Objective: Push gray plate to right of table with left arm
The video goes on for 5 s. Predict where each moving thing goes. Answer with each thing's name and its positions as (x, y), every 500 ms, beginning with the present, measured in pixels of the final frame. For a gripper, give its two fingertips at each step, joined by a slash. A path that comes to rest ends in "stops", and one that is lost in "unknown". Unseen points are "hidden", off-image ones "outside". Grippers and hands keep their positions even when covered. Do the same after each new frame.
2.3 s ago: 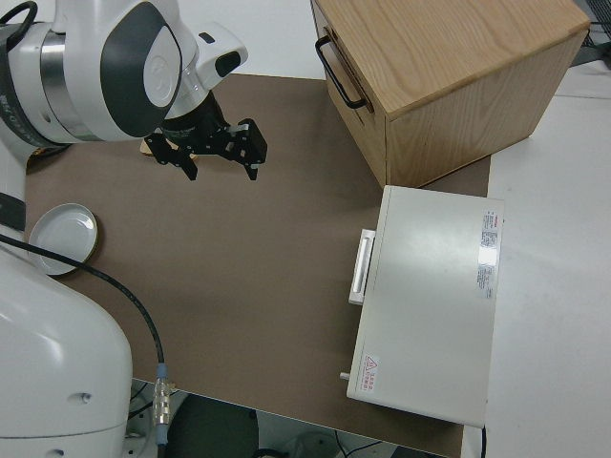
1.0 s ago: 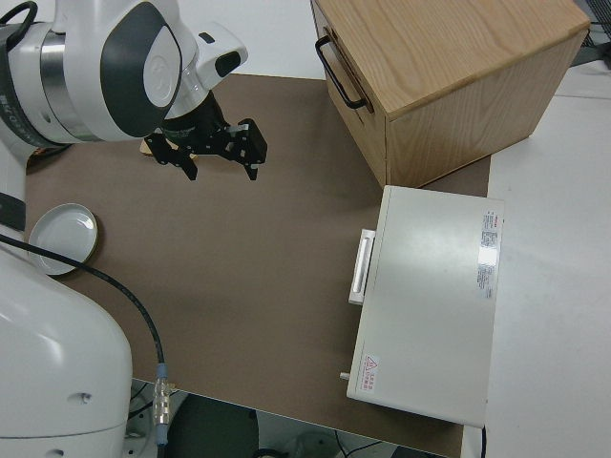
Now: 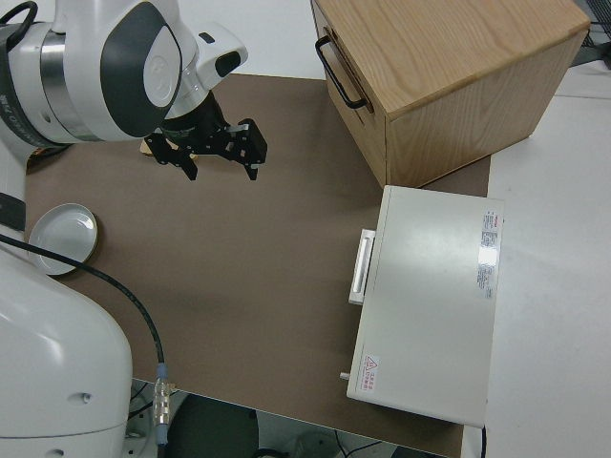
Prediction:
gray plate: (62, 239) (62, 239) (62, 239) (62, 239) (62, 239) (62, 239) (64, 240) (68, 241) (73, 242) (101, 246) (130, 251)
left gripper: outside outside outside (32, 223)/(10, 234) (37, 230)/(16, 239) (43, 236)/(22, 245) (46, 240)/(29, 247) (47, 240)/(36, 246) (48, 240)/(44, 244) (75, 246)/(72, 249) (102, 252)/(99, 254)

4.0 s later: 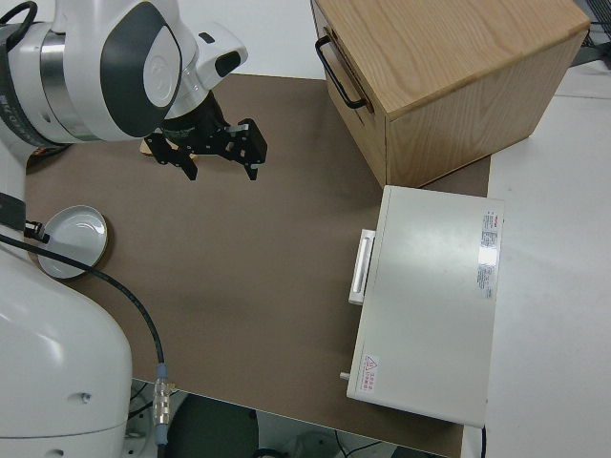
gray plate: (73, 242) (101, 246) (130, 251) (158, 254) (183, 257) (208, 259) (216, 260) stops
left gripper: (48, 240)/(44, 244) (75, 246)/(72, 249) (102, 252)/(99, 254) (129, 257)/(126, 259) (152, 261)/(149, 263) (176, 265)/(173, 267) (188, 267)/(176, 270) (198, 267)/(173, 272) (192, 261)/(161, 267) (183, 254)/(147, 261) (132, 232)/(95, 236)

